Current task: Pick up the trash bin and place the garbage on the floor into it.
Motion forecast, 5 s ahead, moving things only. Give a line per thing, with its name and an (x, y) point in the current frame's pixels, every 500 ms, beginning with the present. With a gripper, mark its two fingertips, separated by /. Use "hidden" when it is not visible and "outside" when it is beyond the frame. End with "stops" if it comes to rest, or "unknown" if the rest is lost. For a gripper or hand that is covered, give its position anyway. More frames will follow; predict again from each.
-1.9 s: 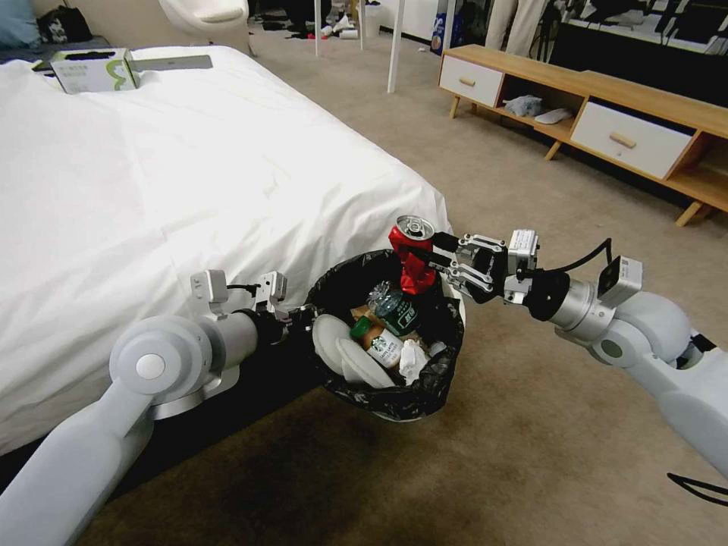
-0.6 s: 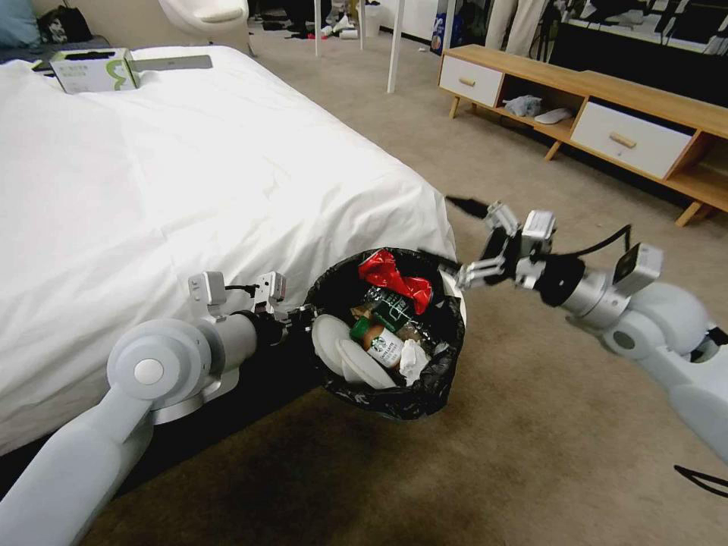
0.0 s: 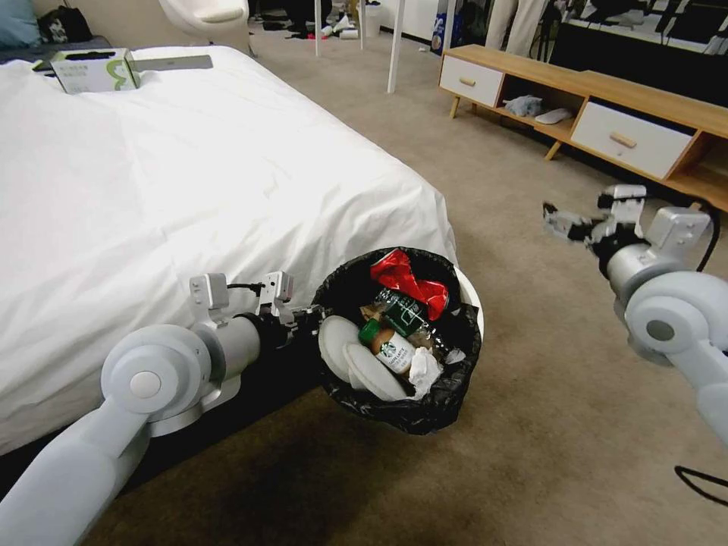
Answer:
trash bin with black liner: (397, 339) (388, 333) (381, 331) (382, 339) (382, 346) stops
crushed red can: (409, 284) (400, 278) (394, 275) (394, 284) (395, 292) (396, 291) stops
robot's left gripper: (336, 308)/(337, 308) (323, 298)/(325, 297) (320, 303)/(322, 303) (323, 314)/(324, 314) (323, 315)/(324, 315) (324, 315)/(325, 315) stops
robot's right gripper: (606, 205)/(547, 202) (632, 265)/(571, 260) (659, 310)/(596, 303) (658, 333)/(598, 321) (653, 331)/(595, 319) (651, 327)/(593, 315) (650, 327)/(593, 315) (649, 324)/(591, 312) stops

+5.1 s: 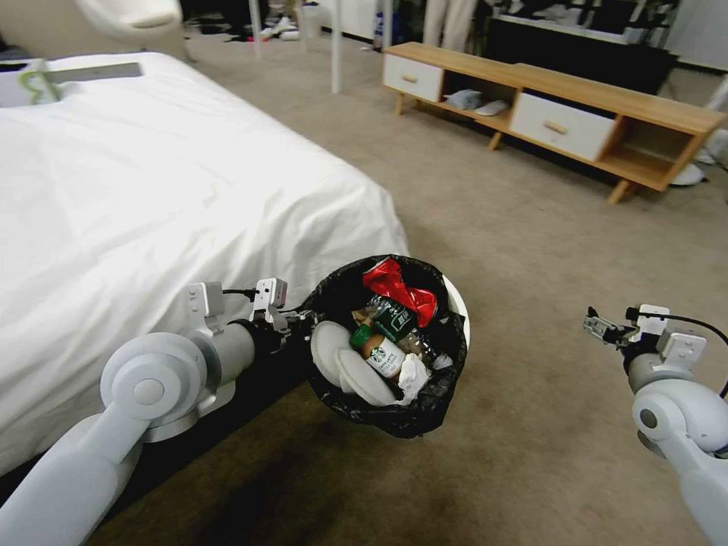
robot's right gripper: (649, 319)/(591, 308) (649, 319)/(591, 307) (646, 315)/(589, 304) (646, 314)/(589, 304) (646, 314)/(589, 303) (646, 314)/(589, 303) (646, 314)/(589, 303) (647, 309)/(590, 298) (651, 305)/(594, 292) (658, 293)/(599, 281) (651, 298)/(594, 285)

